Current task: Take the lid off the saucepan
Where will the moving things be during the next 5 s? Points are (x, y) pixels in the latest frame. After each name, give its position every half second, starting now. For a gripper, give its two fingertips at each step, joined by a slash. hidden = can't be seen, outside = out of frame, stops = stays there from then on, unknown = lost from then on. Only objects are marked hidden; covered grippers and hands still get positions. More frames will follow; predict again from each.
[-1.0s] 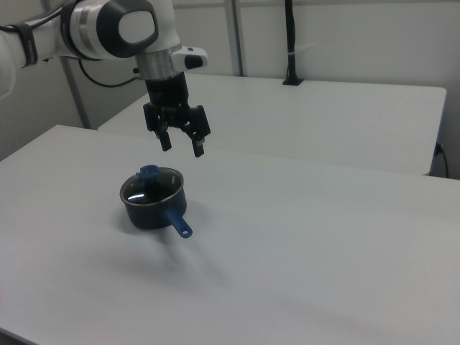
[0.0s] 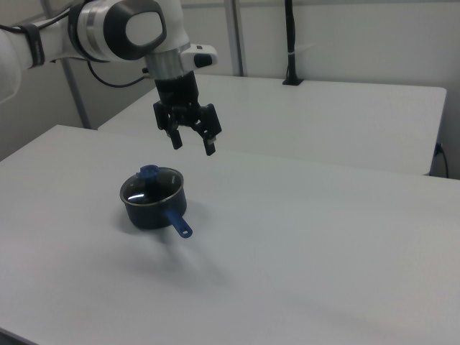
glass lid with blue knob: (151, 185) (151, 185) (151, 185) (151, 185) (151, 185) (160, 183) (179, 179) (199, 175) (235, 226) (256, 260) (256, 267)
gripper: (211, 154)/(181, 149) (213, 154)/(183, 148) (210, 157)/(180, 150) (182, 161)/(152, 155) (164, 169)/(135, 166) (160, 177)/(136, 175) (169, 173)/(151, 171) (201, 164)/(182, 164) (256, 212)/(234, 210) (270, 258)/(248, 254) (269, 258)/(241, 252)

